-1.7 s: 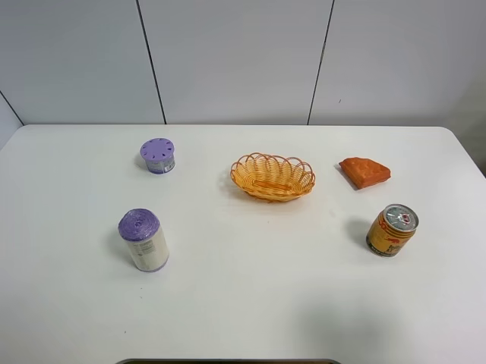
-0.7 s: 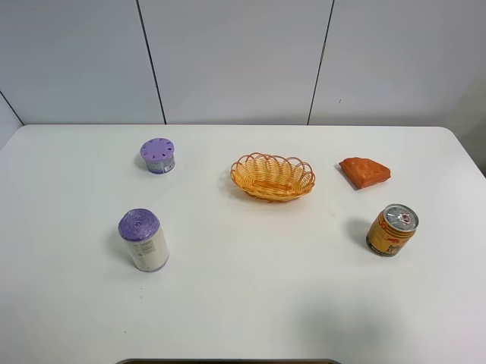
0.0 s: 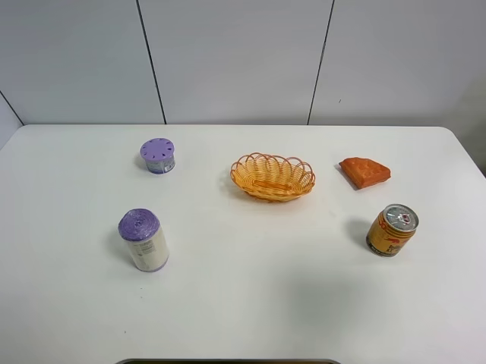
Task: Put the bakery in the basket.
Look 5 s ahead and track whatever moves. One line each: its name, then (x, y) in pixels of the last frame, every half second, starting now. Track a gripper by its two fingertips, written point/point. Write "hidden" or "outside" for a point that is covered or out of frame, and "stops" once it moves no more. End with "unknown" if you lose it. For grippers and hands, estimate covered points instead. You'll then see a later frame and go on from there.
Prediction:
black robot gripper: outside outside (448, 154)/(444, 137) (419, 148)/(419, 121) (389, 158)/(387, 133) (370, 166)/(368, 144) (360, 176)/(359, 155) (356, 180)/(356, 159) (353, 185)/(353, 163) stops

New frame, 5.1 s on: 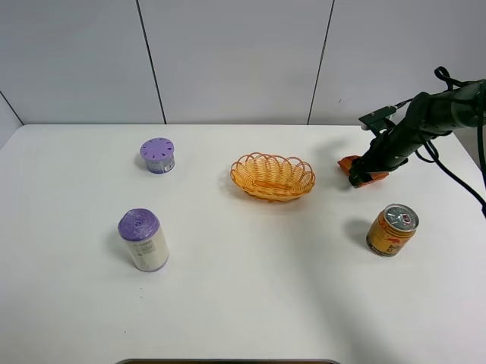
orange waffle wedge: (363, 170) (368, 150) (357, 111) (313, 103) (293, 114) (288, 135) (282, 156) (279, 164) (277, 171) (275, 177) (274, 178)
black robot gripper: (354, 185)/(354, 165) (357, 164)/(359, 143) (342, 125)/(345, 102) (296, 118)/(299, 93) (277, 129)/(279, 105) (272, 150)/(273, 128) (267, 172)/(267, 150) (264, 177)/(263, 155) (262, 178)/(260, 156) stops

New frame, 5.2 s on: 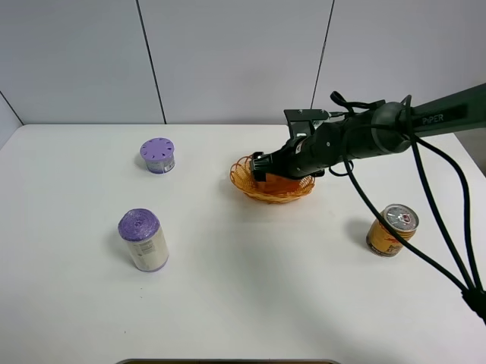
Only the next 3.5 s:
black robot gripper: (259, 180)/(257, 157) (260, 154)/(260, 127) (289, 120)/(287, 87) (333, 97)/(327, 60) (445, 107)/(428, 77) outside outside outside

